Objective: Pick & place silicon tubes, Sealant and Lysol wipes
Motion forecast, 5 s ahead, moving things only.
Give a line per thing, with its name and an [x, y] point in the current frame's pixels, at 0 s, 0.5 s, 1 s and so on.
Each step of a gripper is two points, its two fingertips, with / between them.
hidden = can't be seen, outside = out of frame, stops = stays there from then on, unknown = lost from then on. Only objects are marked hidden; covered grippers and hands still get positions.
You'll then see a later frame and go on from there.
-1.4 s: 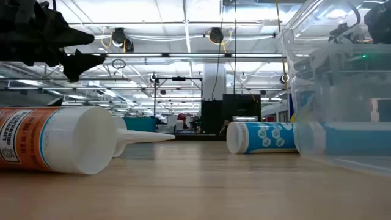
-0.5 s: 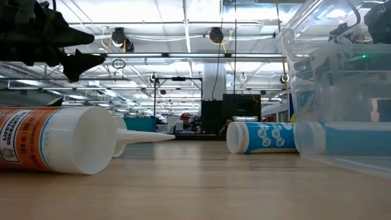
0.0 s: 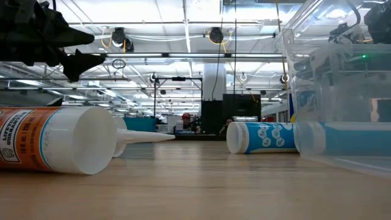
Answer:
robot's right gripper: [291, 78]/[295, 84] [291, 78]/[295, 84] [291, 78]/[295, 84] [291, 78]/[295, 84] [291, 78]/[295, 84] [291, 78]/[295, 84] [291, 78]/[295, 84] [291, 78]/[295, 84] [291, 78]/[295, 83] [292, 71]/[292, 85] [292, 59]/[290, 75]

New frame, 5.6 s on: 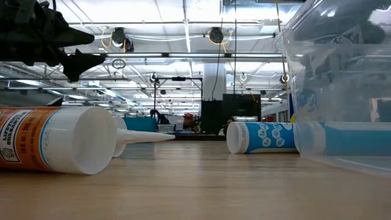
blue and white silicone tube: hidden hidden hidden hidden [192, 10] [189, 18] [183, 31] [177, 44] [172, 44] [140, 31] [100, 44]
robot's left gripper: [107, 58]/[97, 39] [107, 58]/[97, 39] [107, 58]/[97, 39] [107, 58]/[97, 39] [107, 58]/[97, 39] [110, 51]/[107, 32] [150, 49]/[152, 42] [187, 21]/[189, 14] [183, 18]/[185, 12] [121, 15]/[130, 15] [104, 22]/[115, 26]
robot's right gripper: [312, 90]/[299, 93] [306, 132]/[290, 125] [312, 152]/[299, 147] [263, 89]/[259, 88] [191, 22]/[189, 29] [172, 55]/[172, 59] [167, 61]/[167, 64] [166, 64]/[167, 67] [167, 68]/[167, 71] [170, 66]/[169, 78] [167, 51]/[167, 62]

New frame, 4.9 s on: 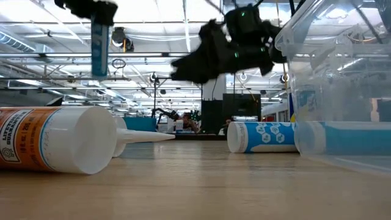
blue and white silicone tube: [101, 38] [97, 66] [100, 91] [104, 106] [98, 114] hidden hidden hidden hidden hidden hidden
clear plastic bin: [348, 86] [348, 86] [348, 86] [348, 86] [348, 86] [348, 86] [348, 86] [353, 85] [364, 83] [376, 82] [382, 81]
robot's left gripper: [103, 20]/[114, 25] [117, 41]/[124, 40] [117, 81]/[121, 83] [127, 98]/[130, 103] [121, 98]/[123, 110] [128, 92]/[132, 101] [155, 33]/[149, 24] [144, 21]/[136, 8] [144, 25]/[135, 12] stops
robot's right gripper: [168, 61]/[169, 71] [180, 28]/[179, 35] [200, 32]/[205, 36] [209, 52]/[214, 54] [210, 56]/[215, 57] [211, 57]/[215, 58] [212, 44]/[212, 48] [269, 59]/[259, 64] [323, 109]/[305, 113] [310, 104]/[293, 112] [298, 106]/[284, 106]

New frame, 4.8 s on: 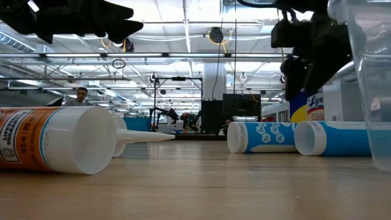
blue and white silicone tube: [285, 137] [283, 137] [280, 137] [277, 137] [271, 136] [265, 137] [265, 137] [265, 137] [259, 124] [229, 75] [230, 63]
blue and white silicone tube: [357, 139] [362, 139] [366, 139] [370, 139] [373, 140] [376, 140] [381, 141] [386, 141] [389, 141] stops
robot's left gripper: [144, 24]/[135, 12] [144, 24]/[135, 13] [144, 24]/[135, 12] [144, 24]/[135, 12] [144, 24]/[135, 12] [144, 24]/[135, 12] [144, 24]/[135, 12] [144, 24]/[135, 13] [144, 24]/[135, 12] [144, 24]/[135, 12] [148, 40]/[139, 28]
robot's right gripper: [298, 98]/[283, 101] [314, 123]/[295, 124] [326, 142]/[306, 143] [302, 143]/[292, 136] [302, 141]/[294, 140] [300, 150]/[287, 145] [265, 132]/[258, 128] [274, 160]/[266, 155] [273, 152]/[268, 149] [218, 69]/[219, 71] [221, 58]/[218, 59]

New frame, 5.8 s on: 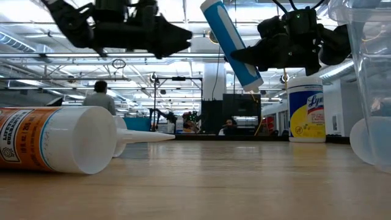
blue and white silicone tube: [232, 45] [235, 39] [223, 34] [202, 28] [152, 35] [119, 69] [162, 43] [173, 34] [129, 54] [109, 71] [109, 98]
robot's left gripper: [194, 43]/[195, 34] [234, 21]/[236, 11] [240, 17]/[244, 7] [225, 20]/[229, 17] [158, 34]/[163, 36] [130, 68]/[135, 73] [177, 44]/[178, 42] [185, 23]/[184, 17] [140, 52]/[145, 54] [121, 73]/[126, 77] [119, 101]/[122, 105]
robot's right gripper: [227, 53]/[222, 56] [226, 43]/[221, 46] [226, 42]/[221, 46] [224, 48]/[218, 54] [225, 46]/[218, 57] [223, 49]/[218, 58] [223, 54]/[218, 62] [223, 57]/[218, 65] [223, 60]/[219, 67] [223, 60]/[219, 66] [224, 65]/[219, 71]

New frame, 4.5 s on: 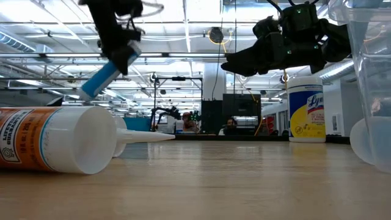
blue and white silicone tube: [109, 71] [109, 98] [107, 102] [106, 103] [102, 110] [101, 114] hidden hidden hidden hidden hidden
robot's left gripper: [121, 73]/[126, 77] [119, 101]/[122, 105] [118, 105]/[120, 110] [117, 105]/[119, 110] [112, 112]/[114, 118] [110, 118]/[113, 124] [111, 115]/[114, 123] [137, 95]/[142, 98] [165, 42]/[164, 36] [145, 37]/[142, 28] [141, 35]/[138, 26]
robot's right gripper: [223, 60]/[219, 66] [224, 65]/[219, 71] [224, 65]/[219, 70] [224, 66]/[219, 71] [224, 66]/[219, 71] [224, 66]/[219, 71] [224, 66]/[219, 71] [222, 66]/[220, 71] [222, 65]/[220, 72] [226, 65]/[218, 73] [325, 87]/[304, 93]

